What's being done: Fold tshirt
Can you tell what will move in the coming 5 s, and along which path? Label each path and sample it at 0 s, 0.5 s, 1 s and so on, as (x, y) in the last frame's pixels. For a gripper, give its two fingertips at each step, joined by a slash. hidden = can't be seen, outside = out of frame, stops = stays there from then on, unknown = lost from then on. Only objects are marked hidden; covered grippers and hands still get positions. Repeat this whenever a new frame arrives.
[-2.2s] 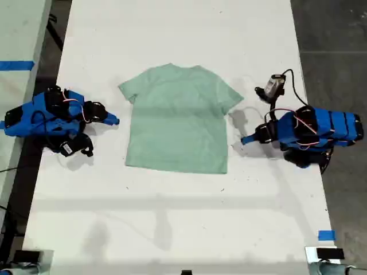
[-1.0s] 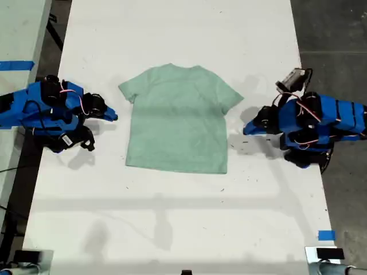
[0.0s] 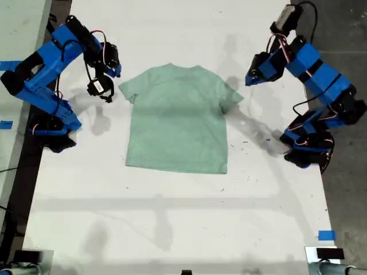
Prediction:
mint green t-shirt: (179, 118) (179, 118) (179, 118) (181, 119) (183, 119) (178, 120) (177, 120) (177, 120) (175, 119) (173, 117) (172, 116)
left gripper: (119, 76)/(117, 77) (120, 77)/(117, 78) (120, 78)/(118, 79) (120, 79)/(118, 80) (119, 80)/(117, 81) (120, 80)/(118, 81) (125, 81)/(117, 82) (138, 80)/(118, 83) (145, 79)/(125, 84) (139, 81)/(131, 84) (148, 82)/(146, 84)
right gripper: (246, 84)/(248, 85) (233, 88)/(251, 93) (227, 95)/(246, 98) (224, 91)/(235, 94) (220, 85)/(222, 87) (192, 91)/(194, 92) (184, 87)/(201, 91) (203, 83)/(216, 86) (212, 89)/(223, 91) (217, 95)/(227, 97) (222, 98)/(230, 101)

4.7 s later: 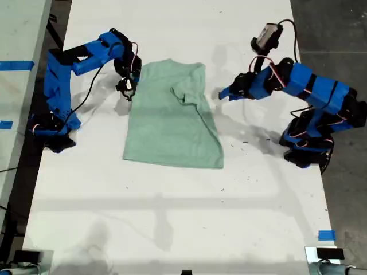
mint green t-shirt: (171, 116) (172, 116) (172, 117) (173, 117) (173, 117) (173, 117) (176, 117) (179, 119) (175, 119) (171, 119) (171, 119)
left gripper: (136, 82)/(134, 84) (156, 82)/(154, 84) (177, 87)/(166, 85) (173, 100)/(151, 95) (150, 116)/(130, 112) (147, 123)/(127, 118) (147, 124)/(127, 119) (146, 126)/(127, 121) (143, 129)/(124, 124) (140, 132)/(120, 127) (139, 141)/(124, 137)
right gripper: (220, 97)/(229, 100) (223, 99)/(231, 101) (225, 101)/(233, 103) (224, 108)/(235, 110) (218, 130)/(234, 130) (210, 146)/(228, 144) (218, 148)/(220, 148) (212, 147)/(216, 147) (190, 145)/(205, 145) (169, 143)/(194, 143) (173, 145)/(199, 144)

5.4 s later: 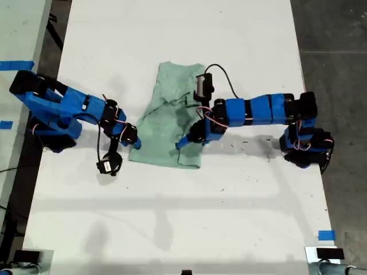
mint green t-shirt: (171, 119) (174, 118) (176, 117) stops
left gripper: (138, 148)/(127, 146) (153, 149)/(144, 147) (169, 150)/(162, 149) (170, 149)/(162, 148) (152, 143)/(138, 143) (133, 137)/(113, 137) (140, 138)/(117, 137) (163, 144)/(141, 141) (161, 150)/(151, 148) (160, 150)/(156, 150) (160, 142)/(157, 142)
right gripper: (177, 147)/(203, 144) (181, 146)/(207, 145) (185, 145)/(211, 145) (193, 144)/(219, 145) (208, 142)/(232, 145) (222, 140)/(245, 145) (211, 145)/(234, 148) (183, 154)/(207, 152) (180, 162)/(193, 160) (184, 162)/(187, 162) (187, 154)/(189, 153)

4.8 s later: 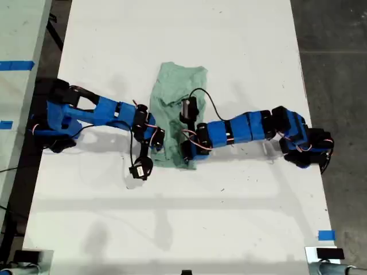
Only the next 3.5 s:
left gripper: (159, 150)/(156, 150) (161, 130)/(158, 130) (162, 110)/(160, 110) (168, 102)/(165, 101) (153, 101)/(141, 100) (122, 102)/(96, 100) (118, 122)/(114, 123) (119, 119)/(116, 121)
right gripper: (185, 162)/(188, 162) (190, 141)/(192, 141) (194, 121)/(197, 120) (195, 112)/(198, 112) (205, 116)/(213, 117) (222, 122)/(239, 124) (235, 140)/(244, 144) (236, 139)/(239, 141)

